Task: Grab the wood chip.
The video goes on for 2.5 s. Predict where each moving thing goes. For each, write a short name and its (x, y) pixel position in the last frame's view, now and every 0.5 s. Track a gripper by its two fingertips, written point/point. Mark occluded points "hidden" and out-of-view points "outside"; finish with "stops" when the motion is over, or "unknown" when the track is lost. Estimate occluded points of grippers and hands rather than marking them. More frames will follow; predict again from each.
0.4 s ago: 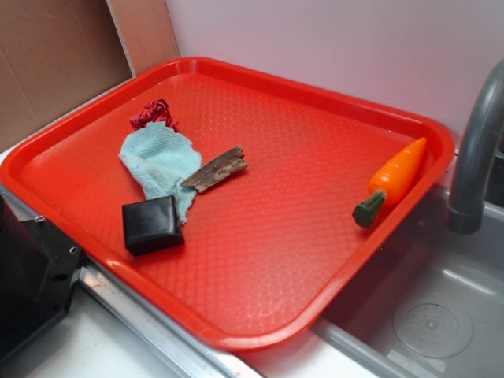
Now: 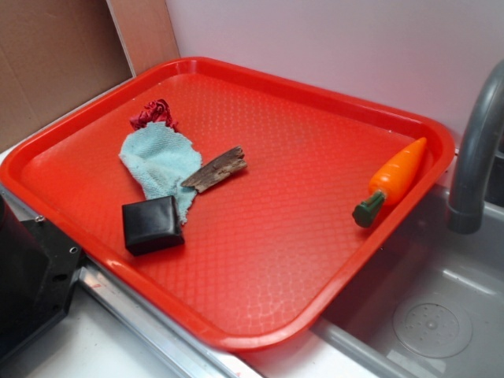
black robot gripper: outside (38, 19)/(96, 38) (129, 76)/(184, 100) (183, 139)/(232, 171) (198, 165)/(241, 196) (200, 169)/(228, 192)

